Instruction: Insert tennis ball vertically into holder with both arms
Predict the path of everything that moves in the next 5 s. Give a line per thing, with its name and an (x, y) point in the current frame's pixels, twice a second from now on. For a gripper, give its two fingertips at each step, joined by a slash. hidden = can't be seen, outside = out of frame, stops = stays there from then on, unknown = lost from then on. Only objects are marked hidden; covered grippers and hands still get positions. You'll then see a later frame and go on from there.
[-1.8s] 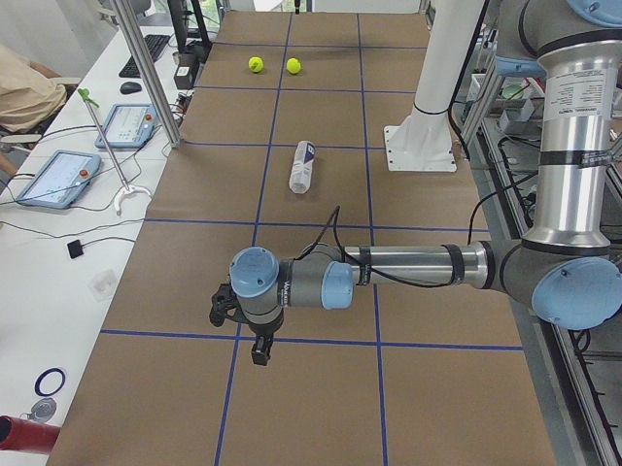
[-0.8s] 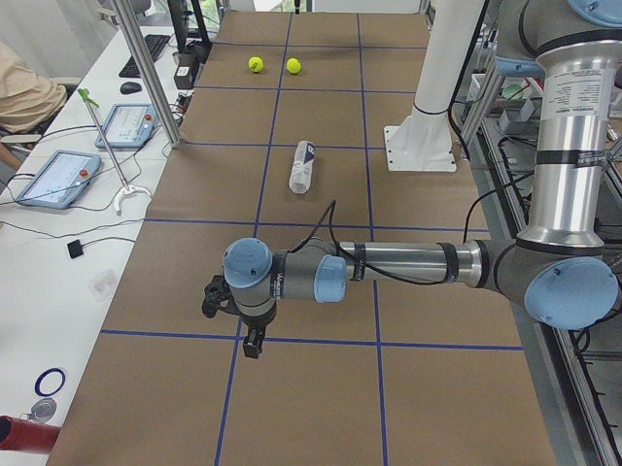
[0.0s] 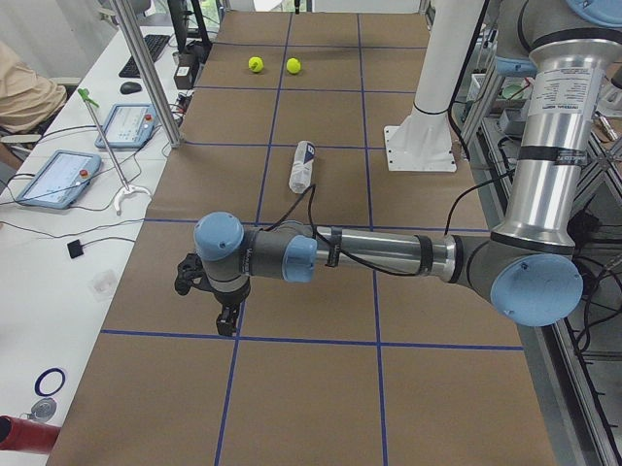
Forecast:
robot's left gripper: (232, 329)/(243, 294) (213, 291)/(229, 261) (203, 238)/(226, 217) (208, 192)/(235, 179) (228, 149)/(253, 141) (263, 130)/(287, 125) (286, 133)/(308, 133) (291, 142)/(313, 143) (295, 145)/(317, 146) (295, 147)/(316, 148) (296, 151)/(317, 152)

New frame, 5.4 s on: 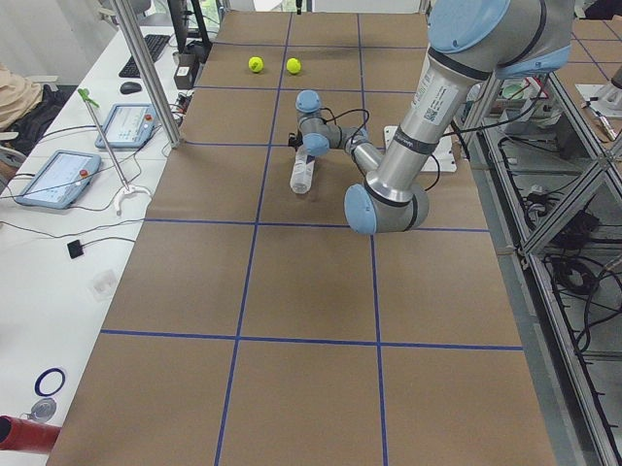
clear tennis ball can: (303, 167) (302, 167) (301, 166) (302, 154) (300, 129) (293, 103) (283, 97) (276, 102) (273, 118) stops
robot's left gripper: (296, 150)/(318, 151) (293, 150)/(314, 152) (293, 151)/(312, 153) (294, 138)/(312, 140) (291, 104)/(309, 104) (279, 76)/(297, 71) (267, 66)/(282, 56) (256, 85)/(270, 74) (257, 101)/(271, 91) (261, 101)/(275, 91) (263, 102)/(278, 91)

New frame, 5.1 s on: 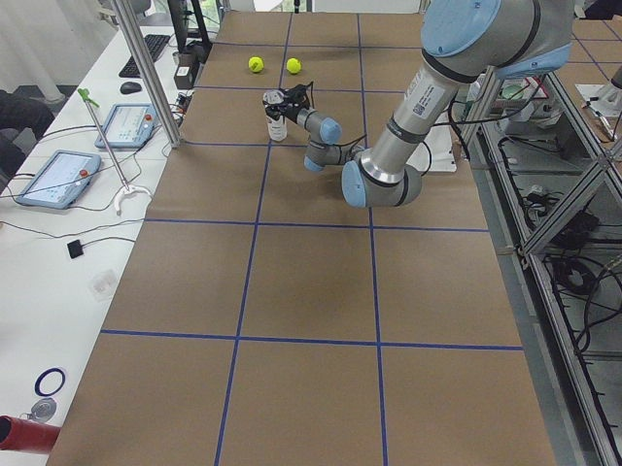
robot's left gripper: (263, 102)/(278, 91) (264, 102)/(279, 91) (265, 97)/(280, 86) (265, 91)/(281, 80) (266, 77)/(286, 67) (258, 90)/(280, 85) (260, 104)/(282, 100) (269, 111)/(291, 107) (270, 110)/(292, 106) (268, 106)/(289, 102) (264, 102)/(285, 99)

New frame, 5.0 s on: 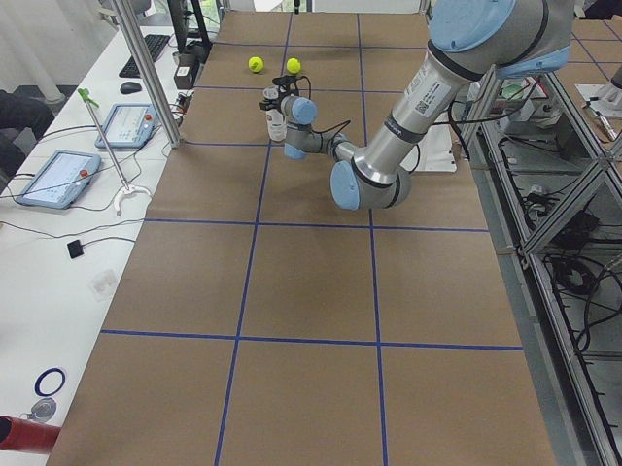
robot's right gripper: (297, 15)/(299, 8) (297, 15)/(299, 8) (297, 15)/(299, 8) (297, 16)/(298, 9) (294, 36)/(297, 29) (296, 60)/(299, 52) (294, 67)/(296, 58) (293, 69)/(295, 59) (290, 72)/(292, 64) (290, 69)/(291, 63) (281, 61)/(285, 55)

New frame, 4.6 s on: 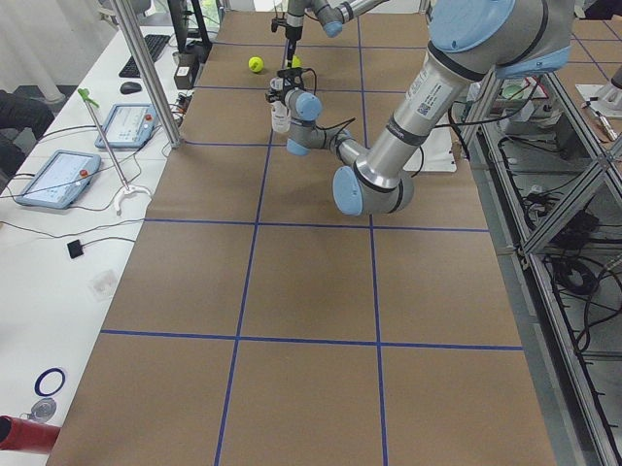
clear tennis ball can: (280, 107) (279, 114) (278, 122) (279, 125) stops
yellow tennis ball: (293, 63) (290, 64) (288, 65) (285, 67) (281, 68) (281, 84) (283, 112) (284, 131) (284, 135) (285, 140) (285, 142)
robot's left gripper: (270, 93)/(288, 90) (268, 103)/(285, 101) (267, 111)/(285, 108) (270, 113)/(287, 109) stops
robot's right gripper: (289, 68)/(291, 62) (280, 60)/(284, 55) (279, 67)/(286, 63) (278, 70)/(286, 66) (275, 68)/(283, 64) (268, 79)/(277, 74) (270, 89)/(279, 83) (270, 90)/(281, 81) (271, 88)/(282, 80) (266, 72)/(272, 62) (251, 60)/(253, 49)

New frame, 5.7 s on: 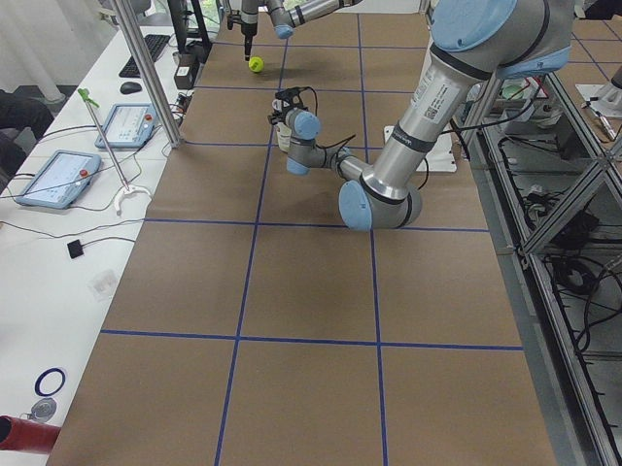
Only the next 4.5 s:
yellow tennis ball: (256, 64) (256, 64) (256, 64) (256, 64) (253, 62) (251, 59) (259, 65) (269, 74) (278, 82) (285, 87)
robot's right gripper: (248, 62)/(249, 52) (249, 64)/(250, 54) (252, 68)/(253, 58) (255, 71)/(256, 61) (255, 71)/(256, 64) (250, 66)/(252, 60) (252, 67)/(257, 63) (261, 78)/(269, 74) (275, 92)/(284, 86) (278, 96)/(288, 89)

